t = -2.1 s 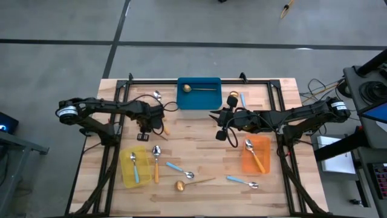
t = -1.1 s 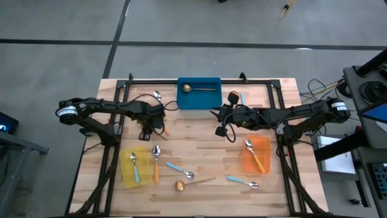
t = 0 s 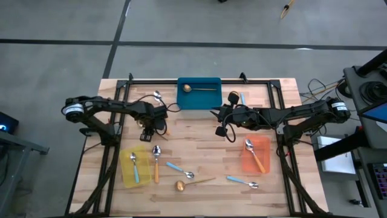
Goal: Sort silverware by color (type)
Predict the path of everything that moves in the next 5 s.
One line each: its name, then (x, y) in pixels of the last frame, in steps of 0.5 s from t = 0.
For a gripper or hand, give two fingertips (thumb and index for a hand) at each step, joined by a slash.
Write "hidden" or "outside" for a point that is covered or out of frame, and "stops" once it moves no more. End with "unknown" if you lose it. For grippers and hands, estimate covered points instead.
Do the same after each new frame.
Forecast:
gold spoon: (151, 130) (152, 129) (152, 128) (156, 124) (171, 113) (186, 101) (194, 93) (197, 91) stops
human hand: outside outside outside outside outside outside (180, 215)/(184, 210) (181, 213)/(186, 207) (183, 210)/(190, 203) stops
robot's left gripper: (152, 129)/(151, 133) (153, 130)/(152, 131) (152, 130)/(152, 130) (157, 126)/(157, 126) (173, 113)/(173, 113) (189, 98)/(189, 98) (194, 92)/(194, 92) (198, 92)/(198, 92) stops
robot's right gripper: (210, 111)/(211, 109) (210, 111)/(211, 109) (210, 111)/(211, 109) (211, 112)/(212, 109) (218, 110)/(219, 108) (223, 109)/(224, 107) stops

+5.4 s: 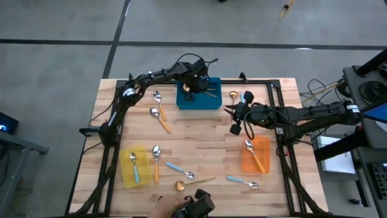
robot's left gripper: (199, 91)/(199, 91) (199, 92)/(199, 92) (197, 95)/(197, 95) (197, 94)/(197, 94) (199, 92)/(199, 92) (198, 92)/(198, 92) (197, 93)/(197, 94) (197, 93)/(196, 94) (194, 90)/(194, 91) (188, 101)/(188, 101) (179, 111)/(179, 111)

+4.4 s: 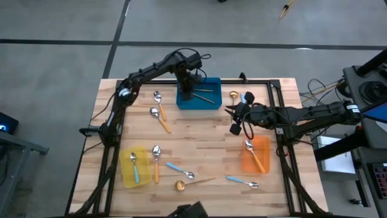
robot's left gripper: (190, 98)/(190, 98) (183, 108)/(183, 108) (170, 118)/(170, 118) (164, 123)/(164, 123) (164, 124)/(164, 124) (164, 126)/(164, 126) (167, 136)/(167, 136) (171, 150)/(171, 150) (174, 163)/(174, 163) (179, 169)/(179, 169) (179, 170)/(179, 170)
robot's right gripper: (224, 110)/(225, 108) (225, 110)/(226, 108) (223, 109)/(224, 107) (220, 114)/(221, 113) (207, 122)/(208, 121) (208, 130)/(209, 128) (210, 140)/(211, 138) (213, 152)/(213, 150) (214, 158)/(215, 156) (217, 165)/(217, 163) (217, 168)/(217, 166)

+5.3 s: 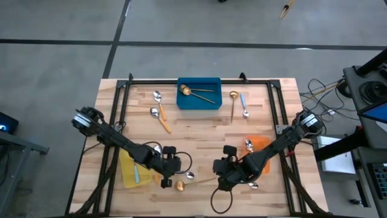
blue-handled spoon: (180, 170) (180, 170) (180, 170) (180, 168) (180, 163) (170, 157) (149, 153) (136, 166) (132, 168) (132, 164) (133, 163)
robot's left gripper: (179, 170)/(179, 170) (180, 167)/(180, 171) (180, 167)/(180, 171) (180, 168)/(180, 169) (182, 164)/(182, 164) (171, 157)/(171, 157) (147, 152)/(147, 152) (137, 166)/(137, 166) (133, 170)/(133, 170) (132, 164)/(132, 164) (134, 163)/(134, 163)
robot's right gripper: (218, 168)/(218, 166) (217, 168)/(217, 166) (217, 168)/(217, 166) (215, 163)/(215, 161) (212, 149)/(213, 147) (211, 127)/(212, 125) stops

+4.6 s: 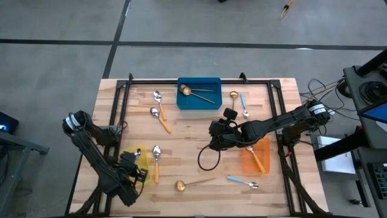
robot's left gripper: (133, 163)/(133, 164) (134, 163)/(135, 163) (135, 163)/(136, 164) (135, 163)/(136, 164) (135, 164)/(137, 164) (139, 171)/(140, 172) (136, 170)/(138, 171) (139, 169)/(140, 170) (140, 166)/(141, 167) (138, 163)/(142, 165) (138, 163)/(142, 166)

